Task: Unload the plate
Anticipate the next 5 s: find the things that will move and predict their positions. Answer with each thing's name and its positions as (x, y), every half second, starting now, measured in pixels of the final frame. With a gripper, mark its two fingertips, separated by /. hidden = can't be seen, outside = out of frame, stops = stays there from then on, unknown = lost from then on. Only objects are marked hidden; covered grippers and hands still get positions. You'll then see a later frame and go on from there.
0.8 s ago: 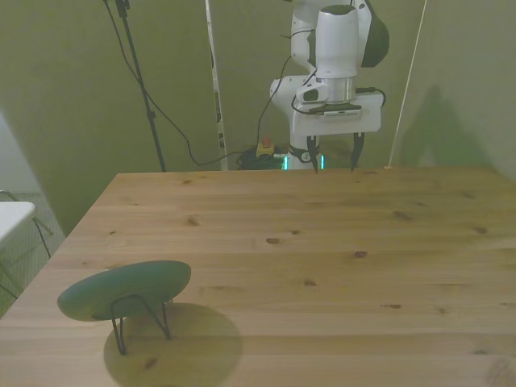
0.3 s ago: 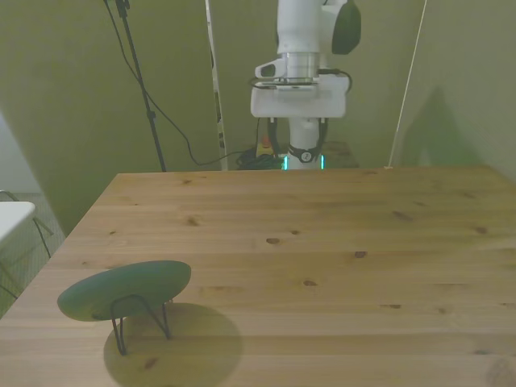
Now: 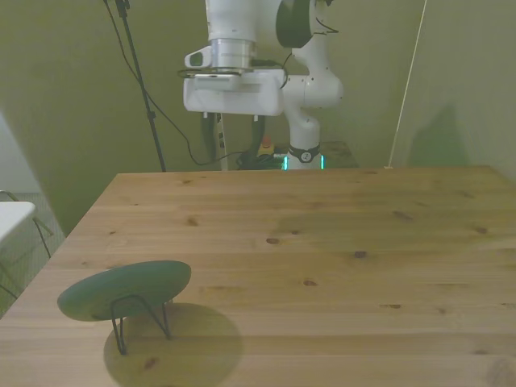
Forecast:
dark green plate: (124, 290) (124, 290) (124, 290) (124, 290) (124, 290) (124, 290) (121, 292) (113, 289) (116, 254) (169, 216) (234, 224)
gripper: (226, 157)/(261, 160) (197, 174)/(235, 179) (166, 227)/(209, 234) (162, 267)/(207, 276) (156, 270)/(201, 279) (159, 267)/(193, 272) (161, 265)/(175, 267) (164, 264)/(165, 264) (159, 242)/(159, 242) (207, 151)/(207, 151) (286, 191)/(286, 191)

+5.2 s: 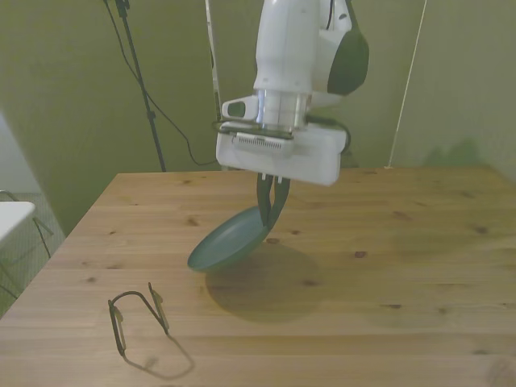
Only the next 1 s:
dark green plate: (229, 239) (223, 259) (219, 264)
gripper: (273, 220)/(273, 220) (265, 262)/(265, 262) (262, 276)/(262, 276)

